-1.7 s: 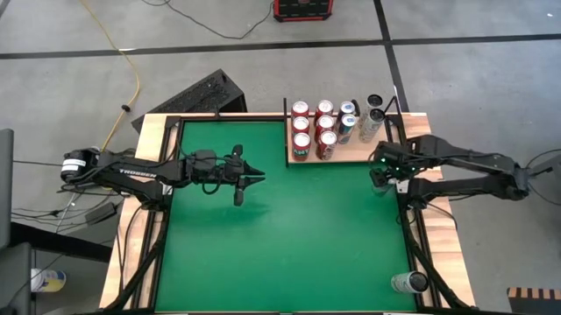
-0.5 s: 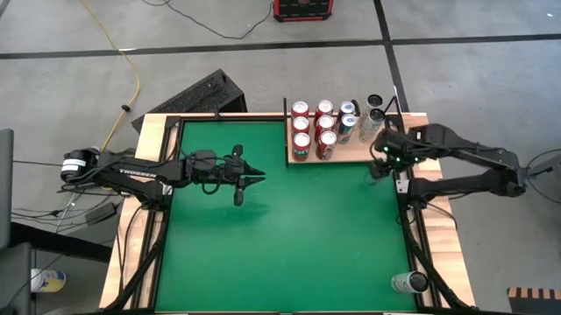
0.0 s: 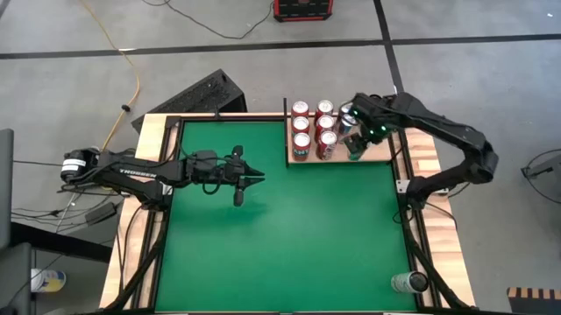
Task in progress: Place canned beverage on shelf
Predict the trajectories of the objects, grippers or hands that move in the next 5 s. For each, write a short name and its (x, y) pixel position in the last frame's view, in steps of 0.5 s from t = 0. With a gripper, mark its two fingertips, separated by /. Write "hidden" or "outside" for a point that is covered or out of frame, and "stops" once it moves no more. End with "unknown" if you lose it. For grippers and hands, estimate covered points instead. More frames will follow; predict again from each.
slim teal can: (358, 148) (353, 147) (349, 145) stops
robot's right gripper: (358, 146)/(371, 140) (347, 144)/(360, 138) (345, 143)/(357, 136) (344, 142)/(357, 135) (345, 141)/(358, 134) (343, 143)/(360, 132) (345, 134)/(362, 122) (353, 155)/(368, 141) (361, 199)/(375, 184) (378, 263)/(392, 241) (388, 291)/(404, 270)

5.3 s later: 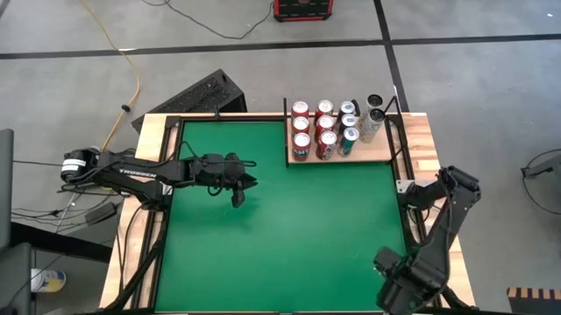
tall silver can with black top: hidden hidden (409, 282) (409, 282) (409, 282) (384, 260) (359, 238) (338, 216) (336, 192) (331, 181) (328, 177)
robot's right gripper: (398, 289)/(414, 270) (412, 293)/(429, 274) (411, 290)/(429, 274) (412, 285)/(431, 269) (409, 289)/(427, 276) (411, 289)/(426, 277) (384, 268)/(396, 254) (347, 211)/(356, 196) (343, 181)/(350, 167) (337, 179)/(342, 165) (335, 180)/(340, 164)

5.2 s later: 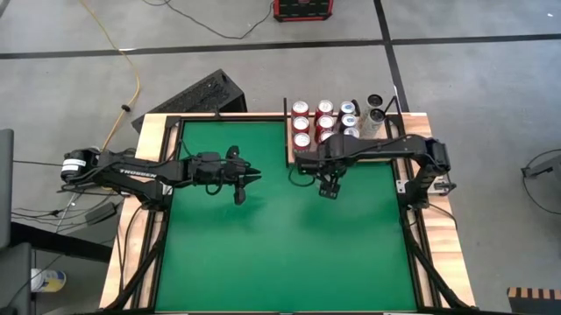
robot's right gripper: (334, 182)/(339, 162) (338, 189)/(345, 168) (342, 172)/(357, 161) (325, 174)/(341, 163) (316, 175)/(333, 164) (314, 174)/(333, 163) (316, 173)/(335, 163) (315, 170)/(334, 161) (318, 171)/(336, 162) (324, 171)/(341, 164) (323, 170)/(340, 163)

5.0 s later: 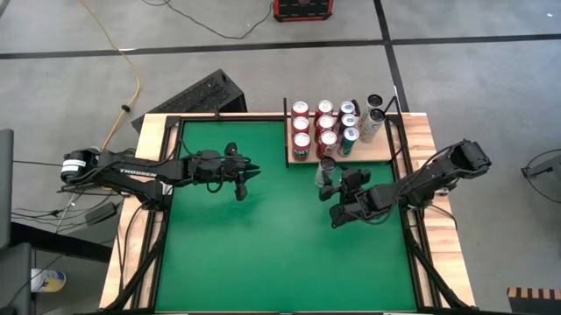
tall silver can with black top: (325, 172) (323, 172) (323, 171) (323, 172) (358, 172) (371, 159) (377, 151) (376, 147) (375, 144) stops
robot's right gripper: (323, 170)/(340, 163) (315, 169)/(333, 161) (315, 165)/(332, 158) (317, 167)/(330, 161) (350, 167)/(362, 159) (371, 148)/(385, 142) (375, 141)/(390, 139) (371, 137)/(386, 135) (369, 133)/(384, 131) (366, 132)/(384, 130) (362, 133)/(382, 130)

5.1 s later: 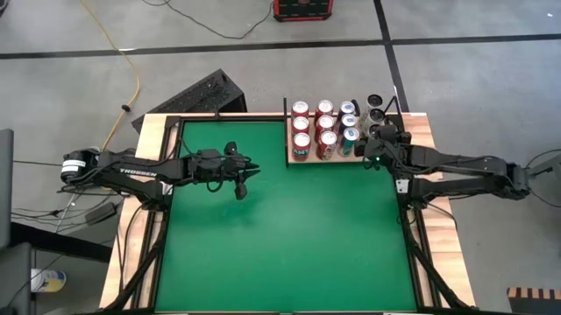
robot's left gripper: (260, 166)/(261, 169) (260, 166)/(261, 169) (260, 167)/(260, 170) (260, 167)/(260, 170) (260, 167)/(260, 170) (260, 167)/(260, 170) (257, 167)/(258, 171) (237, 172)/(237, 176) (226, 172)/(227, 175) (227, 176)/(227, 179) (227, 180)/(227, 183)
robot's right gripper: (362, 133)/(383, 129) (359, 123)/(379, 117) (351, 142)/(358, 139) (360, 139)/(361, 139) (367, 137)/(368, 137) (368, 137)/(368, 137) (352, 157)/(352, 157) (332, 189)/(332, 189) (341, 180)/(341, 180) (340, 180)/(341, 179) (342, 184)/(342, 184)

